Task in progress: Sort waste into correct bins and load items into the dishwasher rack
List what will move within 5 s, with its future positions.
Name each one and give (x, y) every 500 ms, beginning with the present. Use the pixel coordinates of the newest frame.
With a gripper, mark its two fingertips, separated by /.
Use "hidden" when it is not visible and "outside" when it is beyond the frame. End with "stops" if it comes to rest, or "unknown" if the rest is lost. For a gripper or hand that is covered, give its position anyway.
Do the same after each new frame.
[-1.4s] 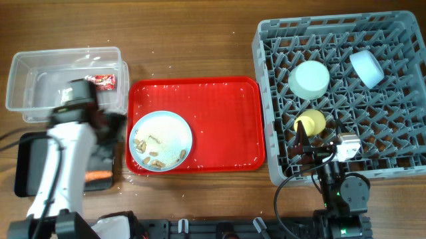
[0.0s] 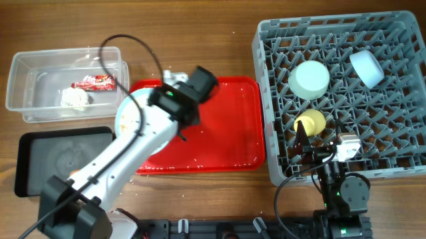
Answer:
light blue plate: (146, 122) (106, 137) (90, 136) (90, 129) (149, 95) (220, 72) (267, 68) (277, 72) (286, 97) (291, 99) (290, 96)
rice and food scraps: (144, 127) (105, 145) (89, 148) (86, 155) (82, 157) (79, 157) stops
robot's left gripper: (175, 114)/(175, 114) (121, 110)/(121, 110) (80, 106)/(80, 106) (79, 117)/(79, 117) (108, 101)/(108, 101) (262, 72)/(262, 72) (273, 62)/(273, 62) (281, 61)/(281, 61) (258, 78)/(274, 72) (174, 72)/(207, 74) (94, 95)/(132, 91)

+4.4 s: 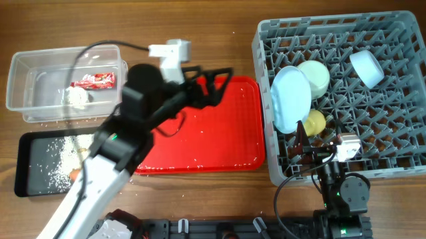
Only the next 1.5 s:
robot's left gripper: (199, 68)/(229, 71) (96, 84)/(135, 79) (112, 125)/(145, 123) (119, 128)/(149, 126)

